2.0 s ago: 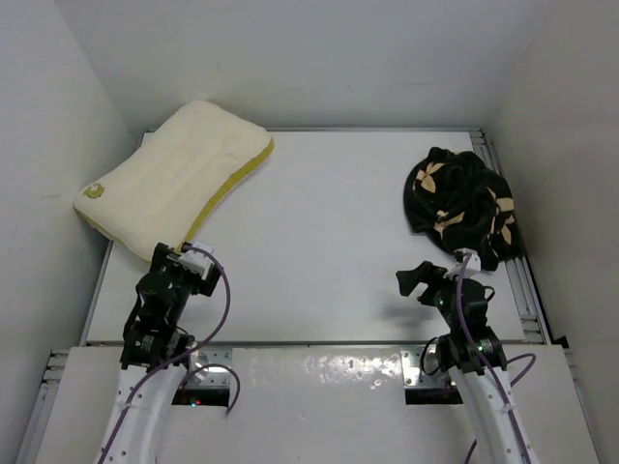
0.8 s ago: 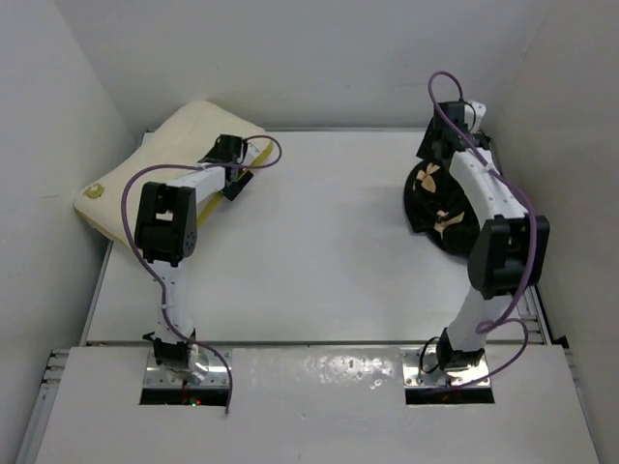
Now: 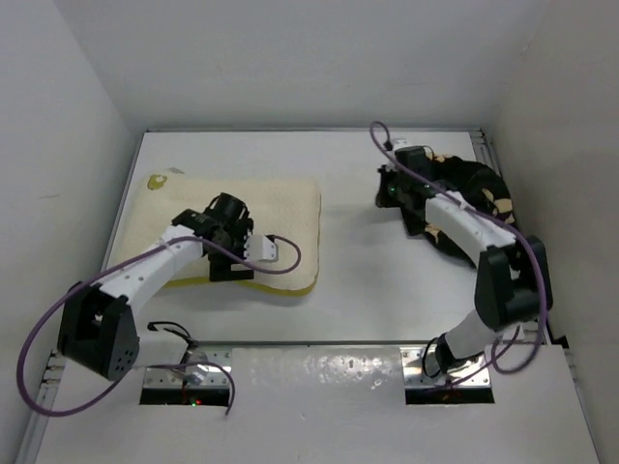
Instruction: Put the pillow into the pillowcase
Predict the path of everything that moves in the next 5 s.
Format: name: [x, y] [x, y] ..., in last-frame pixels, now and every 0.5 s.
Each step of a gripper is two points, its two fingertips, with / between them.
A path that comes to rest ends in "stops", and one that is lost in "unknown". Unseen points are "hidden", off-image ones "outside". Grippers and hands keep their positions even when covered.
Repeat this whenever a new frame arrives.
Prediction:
cream pillow with yellow edge: [221, 234] [221, 234] [221, 234] [221, 234] [221, 234] [221, 234] [221, 234] [221, 234] [218, 236] [201, 232] [192, 240]
black pillowcase with tan flowers: [459, 206] [426, 213] [426, 211] [434, 208] [381, 147] [360, 180] [351, 167] [309, 134] [304, 170] [276, 170] [307, 197]
robot's left gripper: [229, 242]/[228, 276] [288, 171]/[300, 207] [341, 218]/[340, 250] [347, 221]/[347, 223] [256, 57]/[258, 58] [216, 70]/[218, 72] [226, 70]/[229, 71] [156, 24]/[159, 25] [163, 76]/[165, 76] [89, 9]/[91, 8] [207, 76]/[214, 78]
robot's right gripper: [378, 198]/[379, 198] [405, 165]/[420, 167] [442, 207]/[471, 224] [459, 208]/[459, 208] [516, 144]/[516, 145] [487, 192]/[488, 192] [440, 104]/[440, 104] [417, 165]/[418, 165] [375, 215]/[375, 215] [325, 154]/[325, 154] [439, 169]/[441, 170]

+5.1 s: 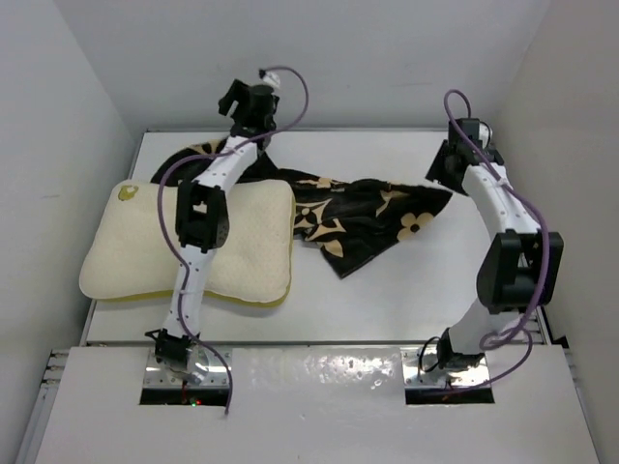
black pillowcase with tan flowers: [314, 203] [314, 201] [314, 200] [342, 191] [375, 187] [396, 188] [417, 190] [379, 201] stops
robot's left gripper: [218, 100]/[240, 109] [227, 98]/[230, 99] [179, 127]/[193, 132] [181, 135]/[195, 140] [187, 140]/[209, 149] [194, 154]/[217, 163] [193, 152]/[217, 162] [193, 151]/[217, 161] [274, 149]/[294, 165] [335, 201]/[339, 204] [323, 206]/[324, 208]
robot's right gripper: [436, 180]/[457, 189] [367, 189]/[393, 182] [307, 186]/[332, 171] [354, 153]/[354, 153] [442, 180]/[466, 199] [426, 195]/[429, 195] [387, 207]/[387, 208] [276, 197]/[306, 189] [377, 198]/[398, 201] [405, 230]/[406, 230] [449, 243]/[458, 252]

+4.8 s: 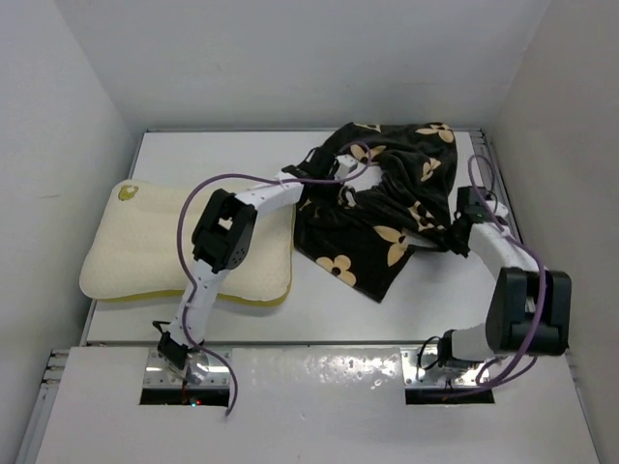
cream pillow with yellow edge: [191, 242] [191, 242] [191, 242] [191, 242] [191, 242] [191, 242] [191, 242] [205, 238] [225, 233] [257, 229] [272, 225]
black pillowcase with tan flowers: [377, 201] [374, 203] [374, 203] [374, 203] [376, 202] [380, 201] [380, 200] [381, 200] [382, 200] [387, 199] [392, 198]
robot's left gripper: [330, 204]/[331, 205] [316, 217]/[317, 218] [311, 183]/[328, 203] [313, 180]/[333, 193] [319, 211]/[320, 212] [309, 199]/[319, 210] [264, 148]/[280, 178] [271, 208]/[272, 210] [290, 190]/[291, 193] [334, 180]/[335, 182] [342, 179]/[344, 181]
robot's right gripper: [449, 247]/[449, 247] [432, 221]/[447, 227] [375, 197]/[386, 199] [349, 198]/[365, 198] [370, 194]/[370, 194] [395, 143]/[395, 143] [390, 161]/[390, 161] [385, 168]/[385, 168] [381, 160]/[381, 160] [371, 165]/[371, 165] [374, 170]/[374, 170]

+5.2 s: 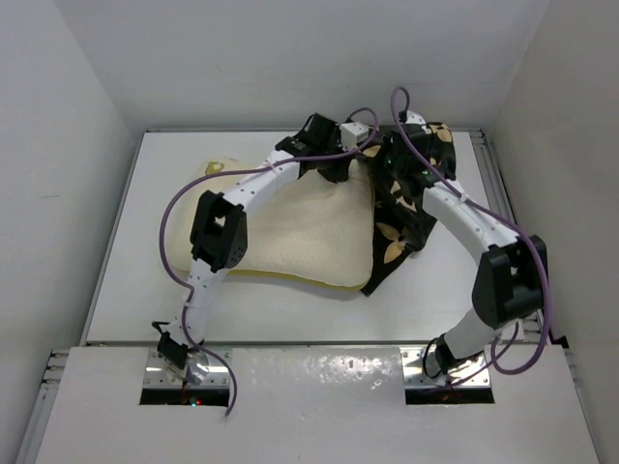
cream pillow with yellow edge: [275, 224] [278, 220] [273, 218] [274, 218] [278, 214] [284, 210] [286, 204] [291, 208] [295, 213] [295, 213] [300, 218]
black pillowcase with tan flowers: [393, 197] [394, 190] [392, 188] [392, 188] [391, 186] [387, 188] [388, 189] [399, 195] [404, 197] stops
robot's left gripper: [346, 176]/[348, 178] [323, 159]/[337, 164] [311, 149]/[312, 151] [298, 238]/[289, 271] [306, 242]/[306, 246] [322, 227]/[322, 230] [314, 219]/[315, 221] [326, 226]/[330, 235] [327, 207]/[333, 219] [223, 151]/[252, 166] [228, 188]/[245, 198]
robot's right gripper: [370, 164]/[371, 165] [339, 187]/[367, 193] [400, 206]/[409, 210] [403, 236]/[421, 244] [412, 242]/[412, 242] [387, 226]/[388, 226] [374, 240]/[375, 239] [351, 241]/[371, 236] [392, 221]/[398, 222] [374, 150]/[395, 154] [366, 164]/[367, 164]

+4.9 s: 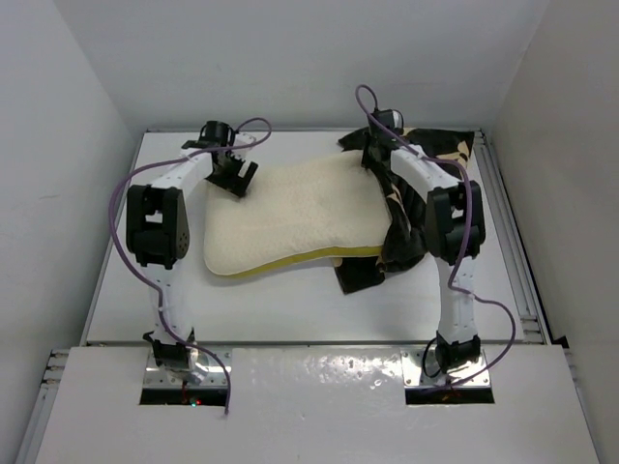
cream pillow with yellow edge: [295, 213] [324, 240] [352, 253] [353, 253] [355, 253] [355, 253] [365, 261] [385, 273] [374, 283] stops
black pillowcase with tan flowers: [404, 197] [409, 189] [416, 186] [418, 186] [420, 186] [416, 186] [405, 183] [373, 179] [354, 186] [348, 188] [346, 187]
robot's left gripper: [221, 184]/[246, 197] [277, 239]/[281, 253] [305, 244]/[307, 270] [334, 183]/[336, 187] [371, 137]/[390, 166] [395, 171]/[396, 173] [371, 171]/[372, 173] [326, 219]/[326, 221] [325, 177]/[338, 204] [344, 184]/[345, 185] [354, 185]/[355, 187]
robot's right gripper: [367, 165]/[368, 165] [332, 135]/[349, 138] [336, 147]/[368, 151] [403, 185]/[430, 201] [417, 243]/[440, 265] [406, 239]/[423, 257] [416, 230]/[417, 230] [397, 220]/[398, 221] [381, 225]/[390, 229] [373, 223]/[398, 233] [364, 213]/[377, 216]

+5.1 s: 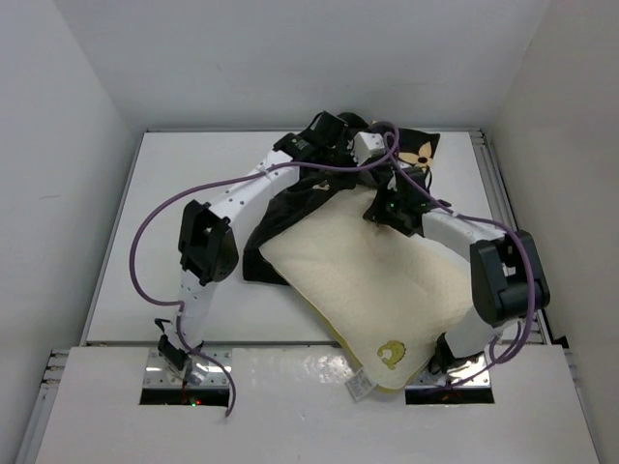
cream pillow with yellow edge: [371, 283] [377, 282] [390, 278] [394, 274] [394, 274] [393, 273] [388, 264] [372, 247] [373, 256] stops
black pillowcase with tan flowers: [345, 187] [348, 185] [354, 181] [355, 178] [355, 178] [355, 177] [358, 168] [361, 163] [353, 174] [348, 177] [348, 177]
robot's left gripper: [355, 186]/[356, 188] [362, 190]/[363, 191] [370, 215]/[369, 220] [316, 177]/[317, 178] [263, 224]/[282, 238] [286, 238]/[289, 239] [299, 189]/[301, 191] [314, 222]/[314, 224] [291, 230]/[294, 250] [323, 174]/[334, 197] [345, 173]/[351, 182]
robot's right gripper: [366, 215]/[369, 216] [373, 205]/[373, 205] [399, 196]/[400, 196] [419, 187]/[421, 187] [327, 247]/[359, 239] [332, 258]/[346, 254] [336, 220]/[337, 220] [346, 189]/[347, 189] [320, 202]/[348, 213] [387, 199]/[418, 213] [396, 240]/[425, 253]

